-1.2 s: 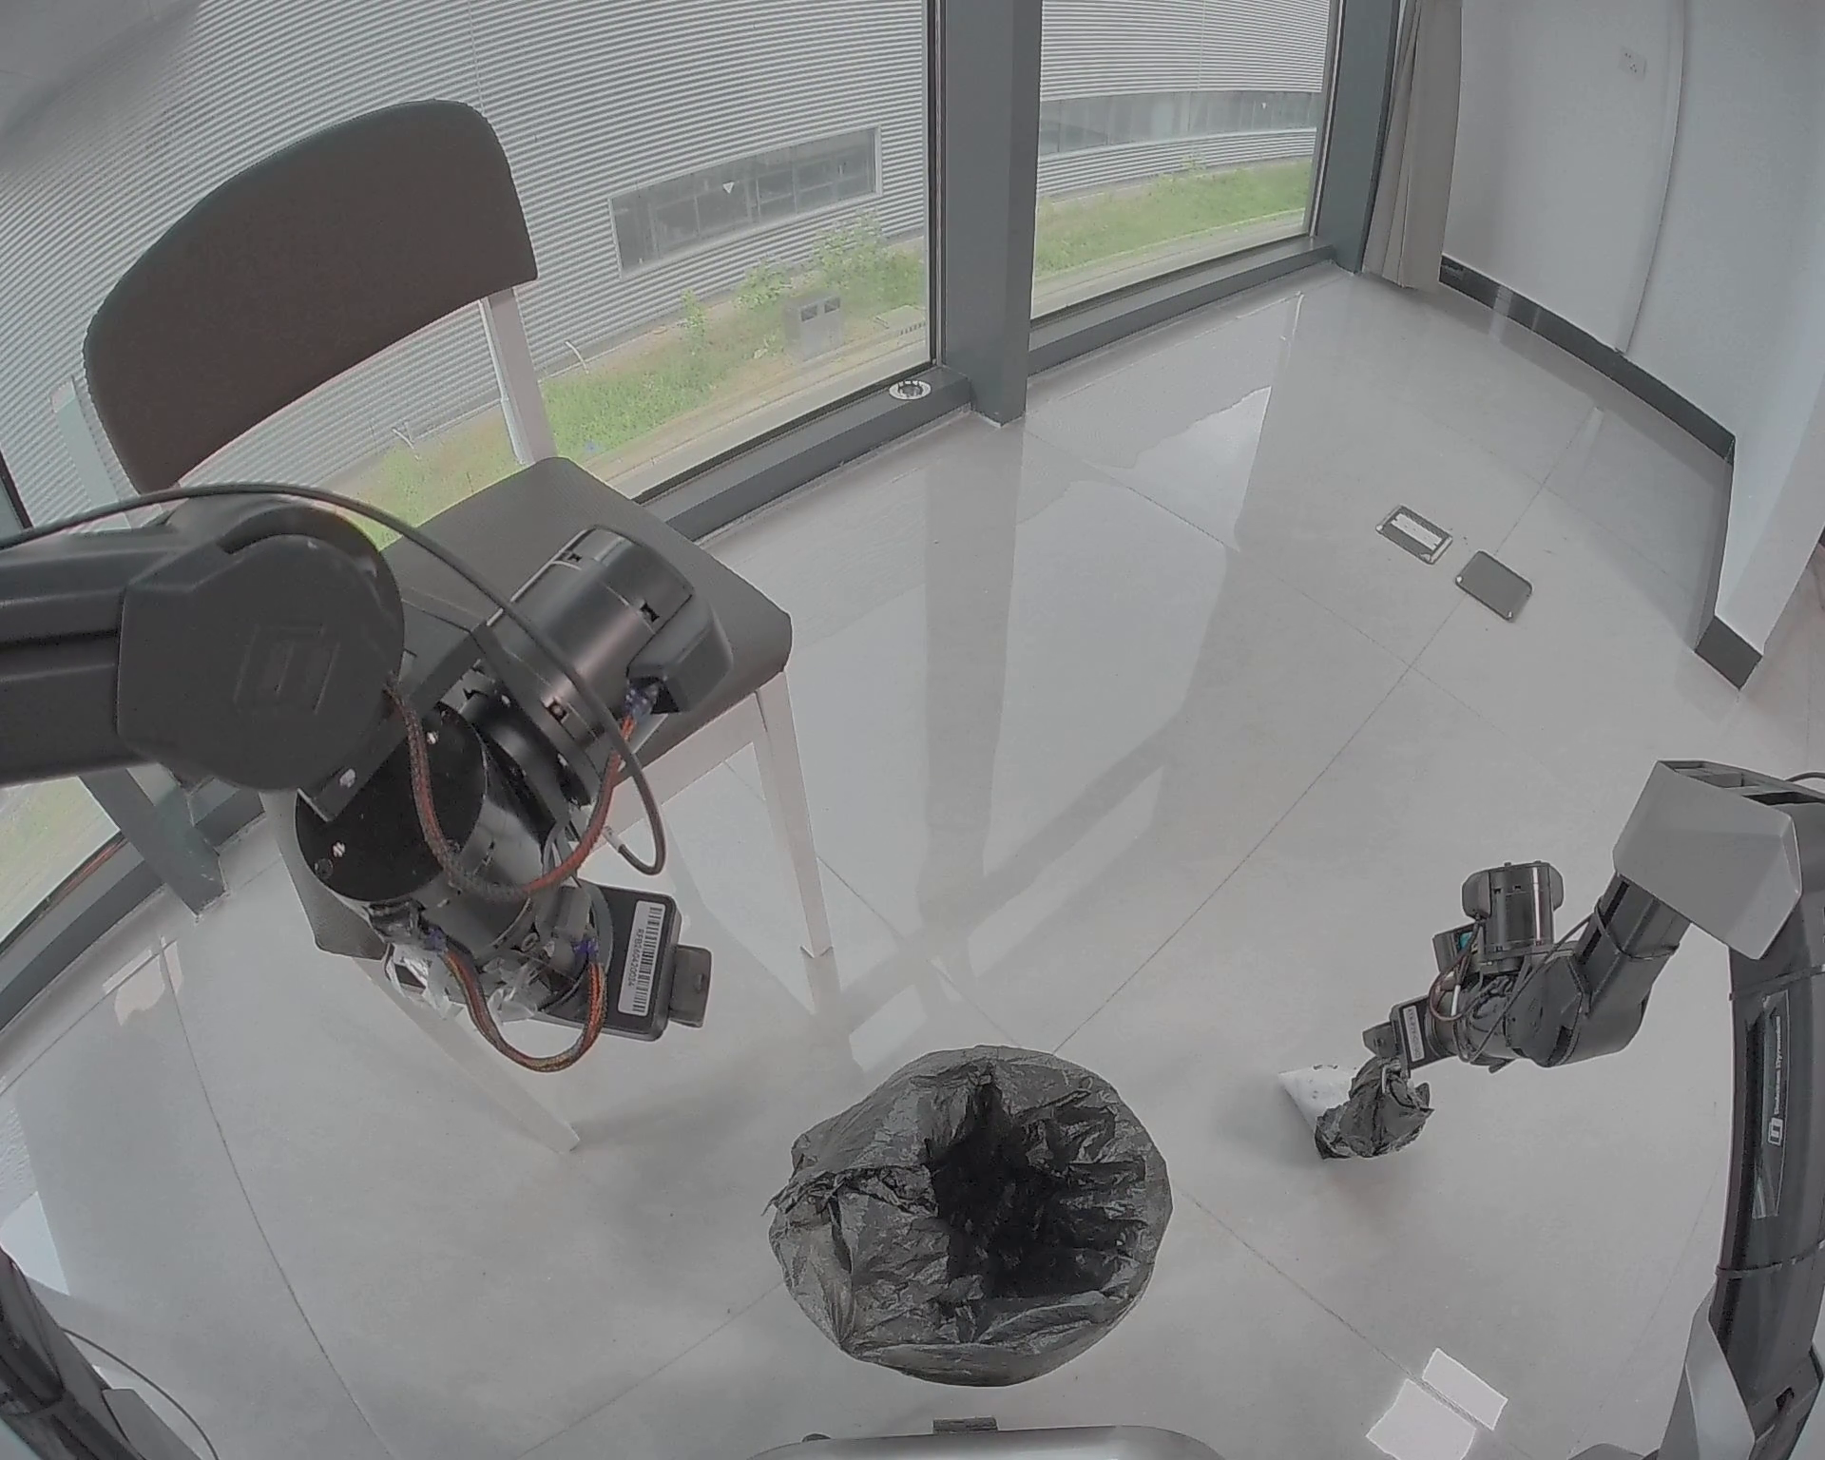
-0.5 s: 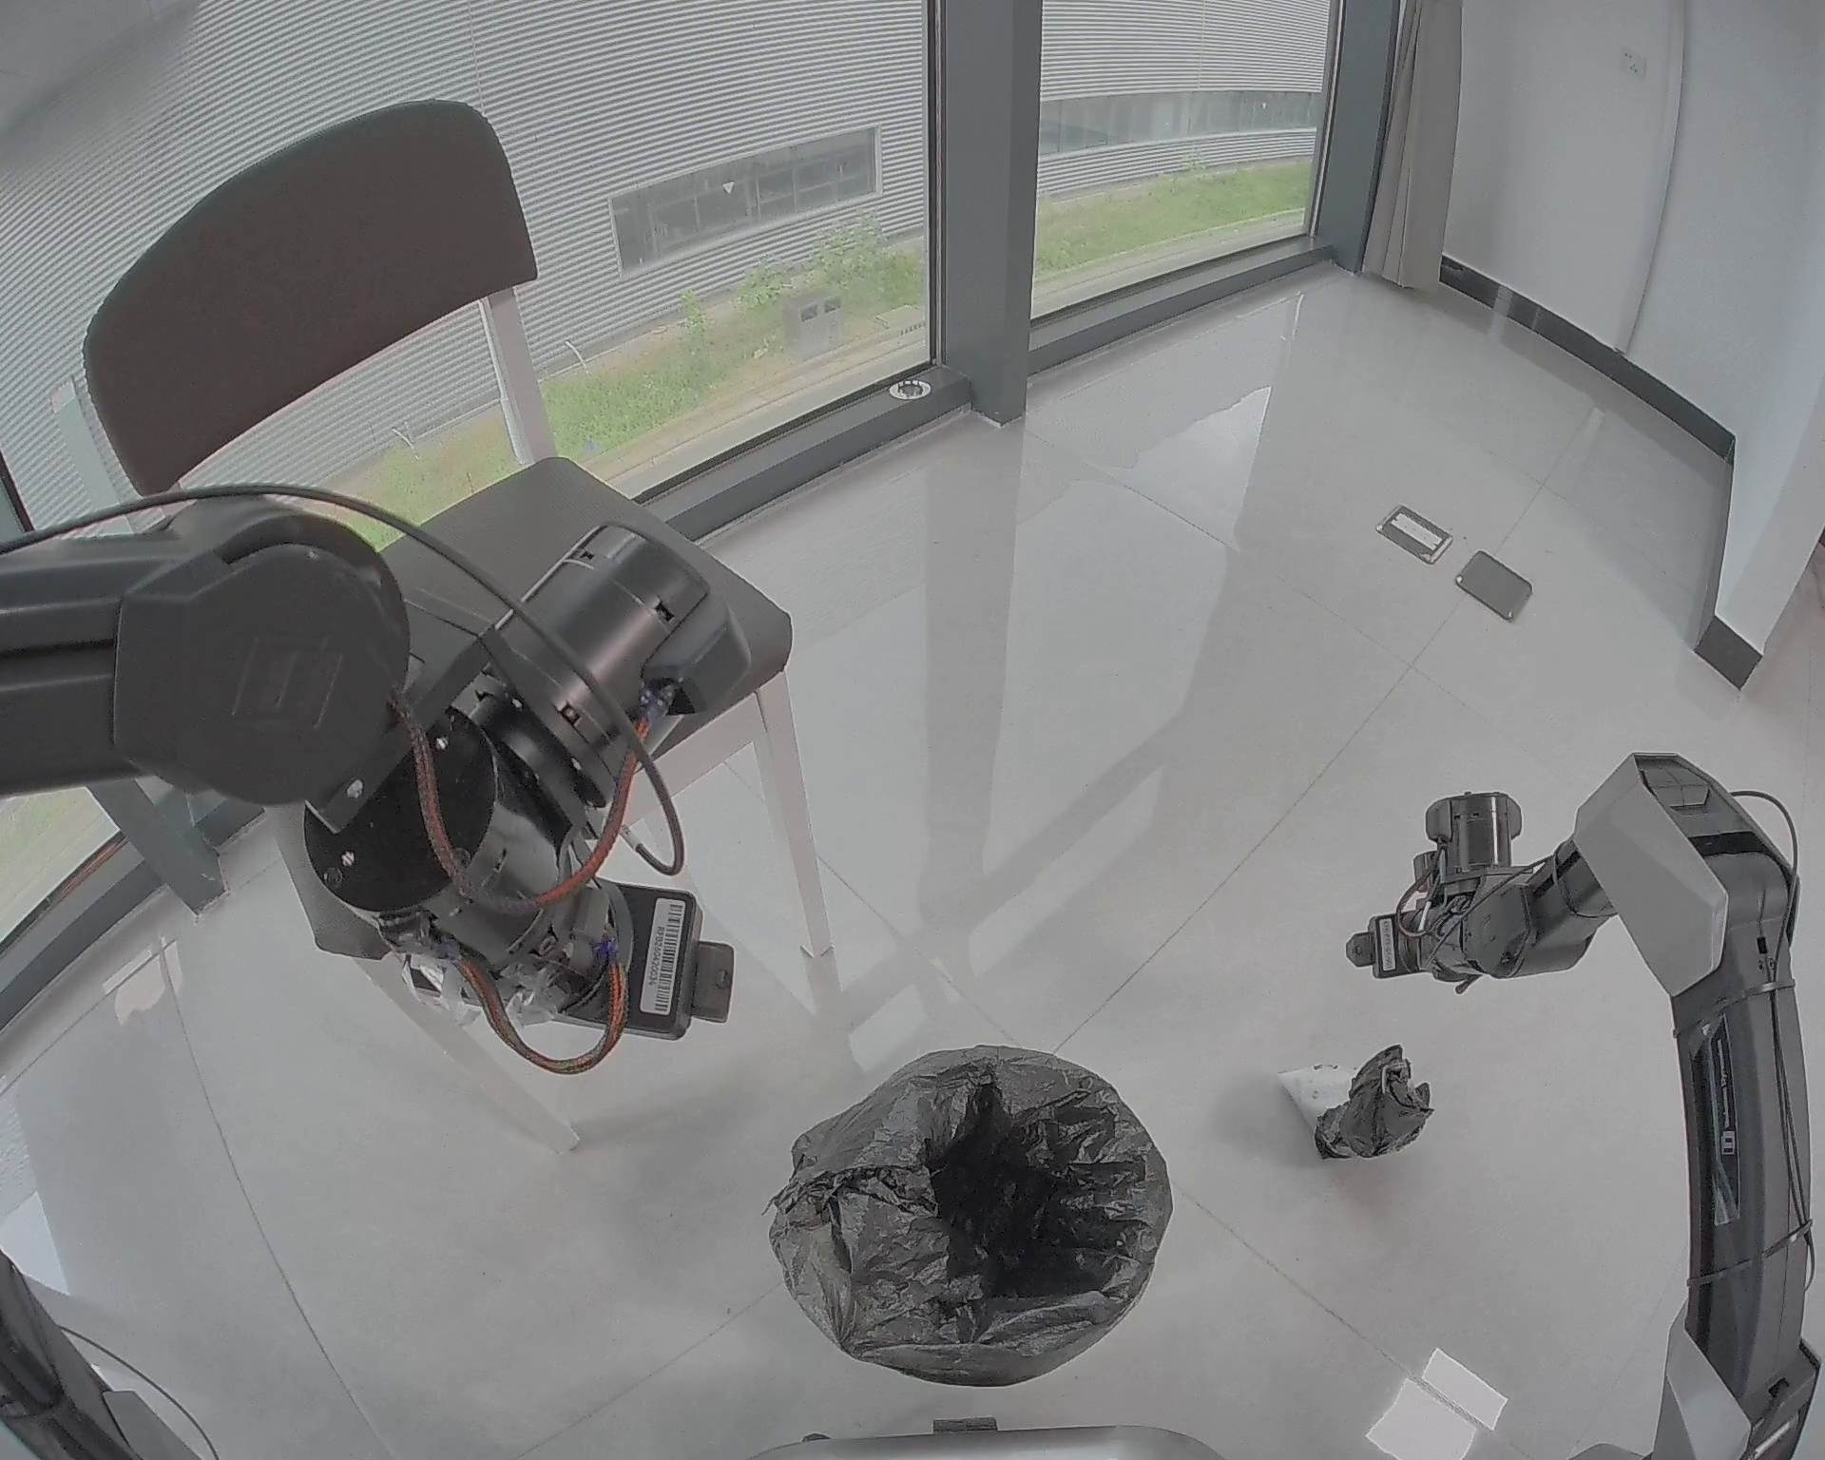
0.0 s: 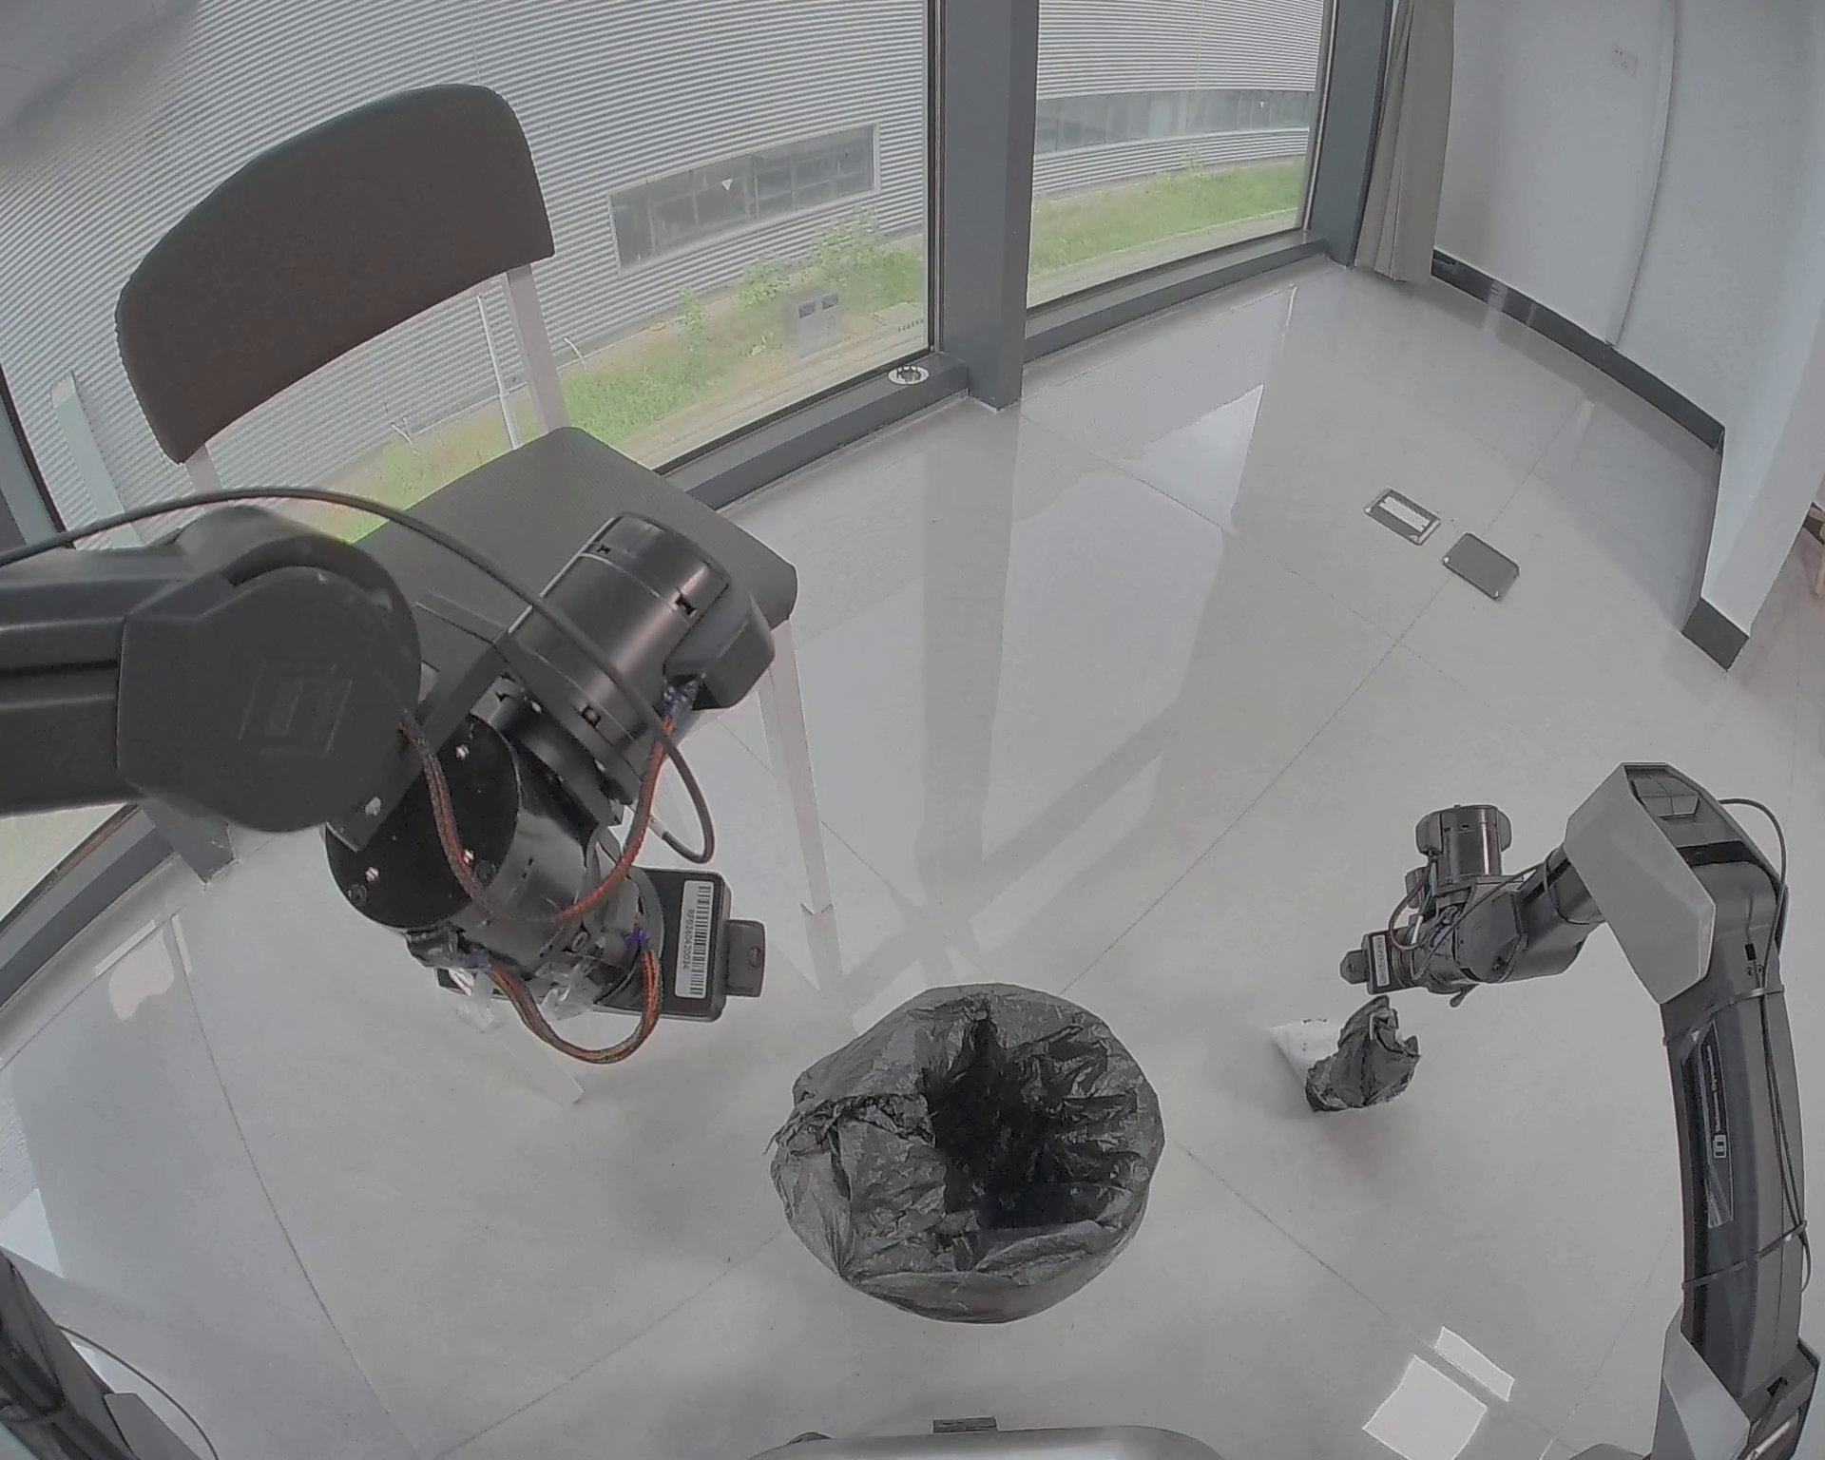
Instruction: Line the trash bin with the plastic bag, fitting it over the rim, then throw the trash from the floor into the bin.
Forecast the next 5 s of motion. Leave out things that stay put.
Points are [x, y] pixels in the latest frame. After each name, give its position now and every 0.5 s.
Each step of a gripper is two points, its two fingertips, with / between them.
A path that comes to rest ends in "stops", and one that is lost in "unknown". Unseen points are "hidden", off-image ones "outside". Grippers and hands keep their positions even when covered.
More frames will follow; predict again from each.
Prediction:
crumpled black and white trash: [1346, 1058] [1340, 1041] [1340, 1041] [1337, 1042] [1333, 1001] [1236, 976] [1076, 982] [1046, 1096] [995, 1132] stops
robot's left gripper: [528, 970]/[733, 995] [540, 976]/[745, 1003] [537, 975]/[742, 1002] [537, 976]/[741, 1003] [535, 983]/[739, 1011] [548, 988]/[751, 1017] [554, 1010]/[754, 1042] [551, 1005]/[755, 1040] [541, 989]/[746, 1020] [463, 815]/[651, 792] [292, 647]/[454, 588]
robot's right gripper: [1365, 958]/[1455, 947] [1350, 962]/[1440, 949] [1336, 981]/[1425, 968] [1373, 989]/[1378, 988] [1378, 958]/[1383, 958] [1289, 797]/[1295, 796] [1145, 862]/[1151, 858] [1063, 1004]/[1079, 991] [1010, 993]/[1136, 914] [1316, 812]/[1440, 772] [1671, 744]/[1782, 728]

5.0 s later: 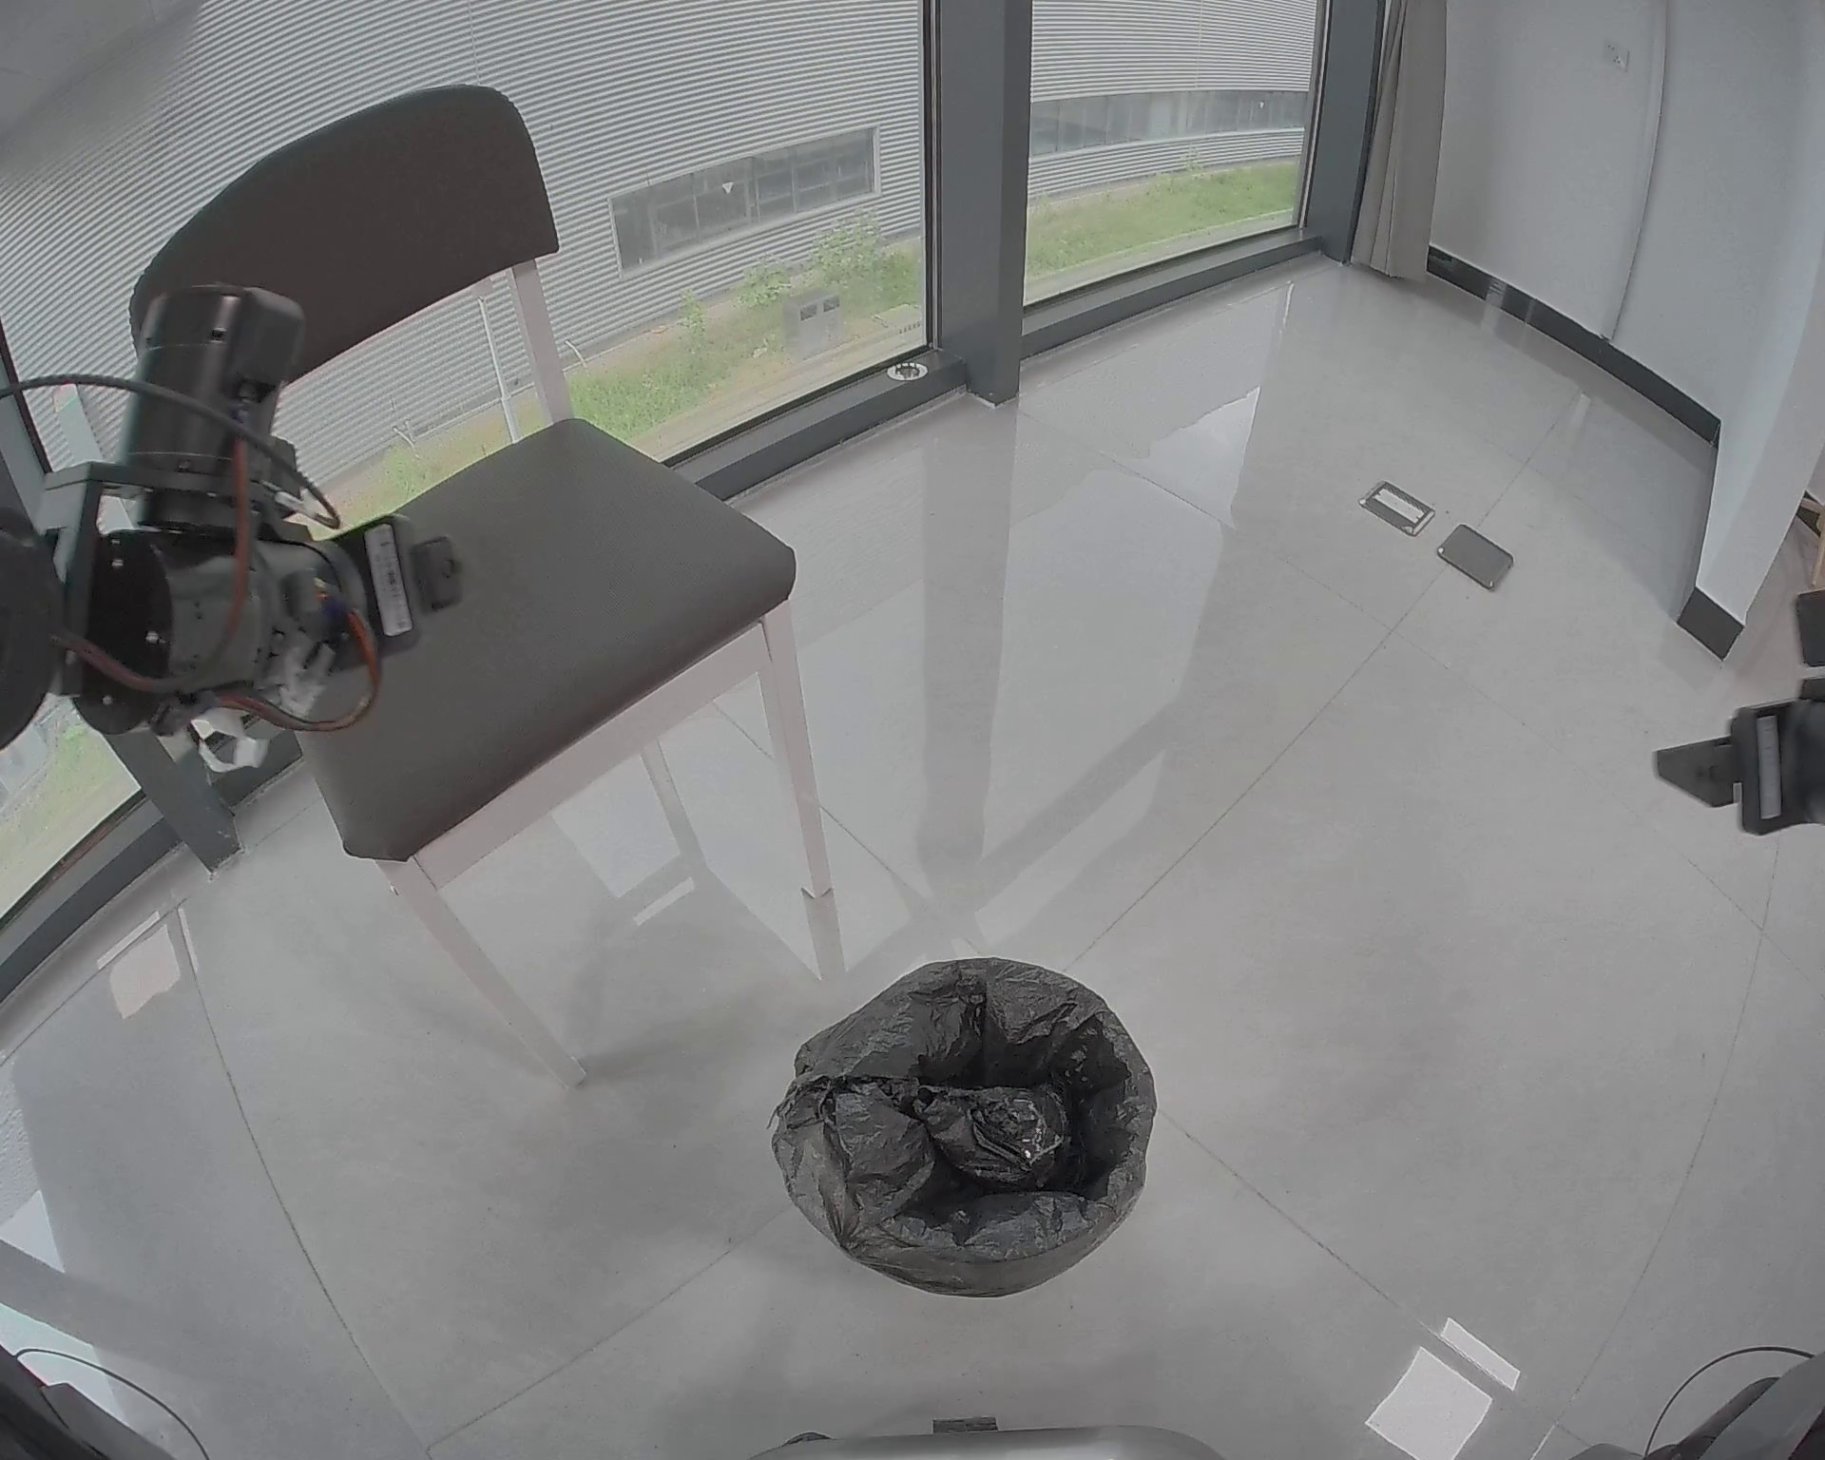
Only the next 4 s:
robot's left gripper: [292, 647]/[454, 588] outside/[85, 696] outside outside outside outside outside outside/[50, 1234] [60, 1205]/[187, 1270]
robot's right gripper: [1671, 744]/[1782, 728] outside outside outside [1803, 1149]/outside [1736, 1201]/outside [1759, 1177]/outside stops

